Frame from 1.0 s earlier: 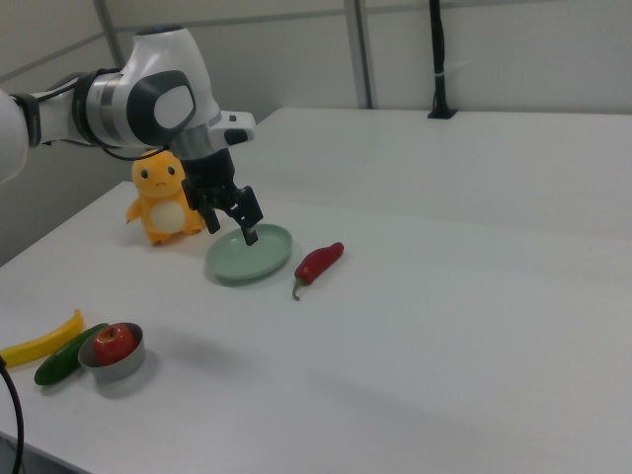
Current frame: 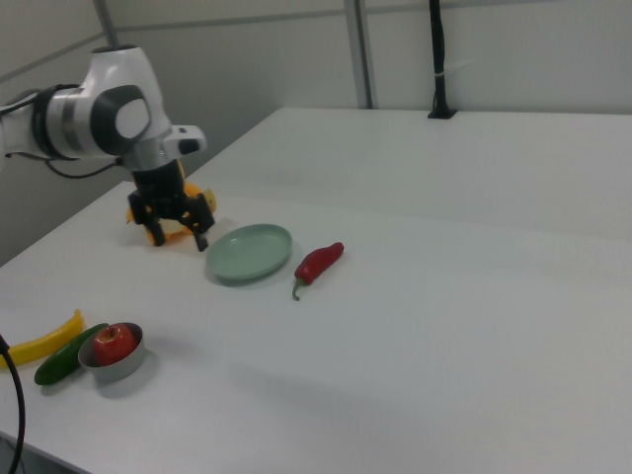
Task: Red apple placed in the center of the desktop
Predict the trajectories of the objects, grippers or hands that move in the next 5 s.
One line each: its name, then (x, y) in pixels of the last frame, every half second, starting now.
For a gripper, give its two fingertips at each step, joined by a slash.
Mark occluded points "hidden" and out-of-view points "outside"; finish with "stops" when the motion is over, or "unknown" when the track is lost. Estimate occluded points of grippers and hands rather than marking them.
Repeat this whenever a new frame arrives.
red apple: (115, 346) (114, 346) (112, 347) (111, 345) (106, 326) (101, 306) (173, 281) (236, 273) (276, 289) (316, 306) (315, 308)
gripper: (205, 249)/(166, 245) (147, 286)/(105, 286) (132, 326)/(89, 327) (129, 339)/(94, 340) (129, 339)/(100, 341) (117, 300)/(88, 303) (153, 261)/(124, 262) (278, 274)/(253, 269) (324, 307)/(299, 300) (332, 306)/(297, 297) (329, 296)/(295, 286)

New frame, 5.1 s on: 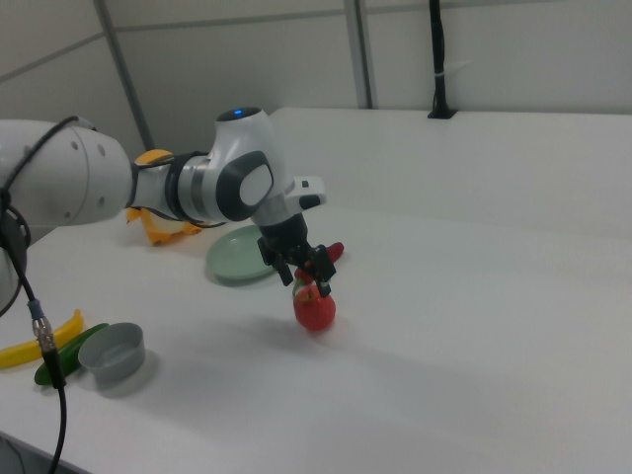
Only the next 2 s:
gripper: (327, 294)/(292, 284) (276, 263)/(241, 257) (225, 231)/(192, 221) (238, 234)/(206, 222) (241, 236)/(207, 225)

